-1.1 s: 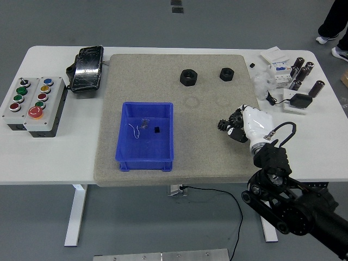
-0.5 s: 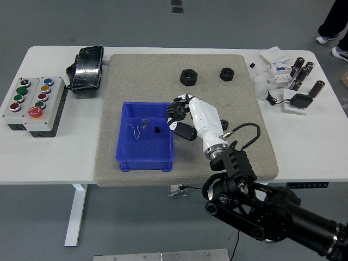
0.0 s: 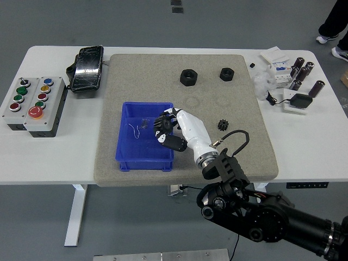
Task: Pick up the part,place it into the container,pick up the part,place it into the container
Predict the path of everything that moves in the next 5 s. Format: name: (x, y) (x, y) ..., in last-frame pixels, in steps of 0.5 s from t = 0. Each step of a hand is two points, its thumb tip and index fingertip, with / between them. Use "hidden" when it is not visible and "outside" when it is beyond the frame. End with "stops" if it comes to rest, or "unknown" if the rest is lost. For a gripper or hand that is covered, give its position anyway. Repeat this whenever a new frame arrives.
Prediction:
large black gear: (163, 125) (162, 123) (162, 123) (146, 126) (144, 120) stops
small black gear: (223, 125) (223, 125) (223, 125) (223, 125) (223, 125) (223, 125) (223, 125) (219, 117) (186, 112) (155, 138) (161, 155)
white and black robot hand: (157, 133)/(162, 114) (156, 132)/(160, 113) (156, 132)/(160, 113) (163, 122)/(169, 102) (190, 118)/(198, 100) (213, 124)/(222, 109) (216, 128)/(222, 115) (213, 119)/(215, 110) (181, 116)/(182, 105) (146, 129)/(146, 115) (173, 110)/(176, 97)

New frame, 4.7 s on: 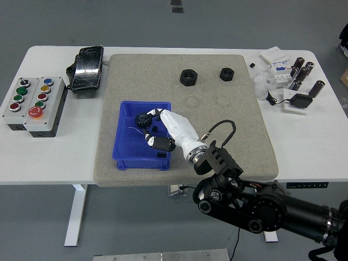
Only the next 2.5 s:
white and black robot hand: (145, 131)/(146, 116) (192, 96)/(197, 83) (259, 81)/(273, 80) (306, 89)/(318, 92) (308, 92)/(316, 92) (297, 87)/(306, 86)

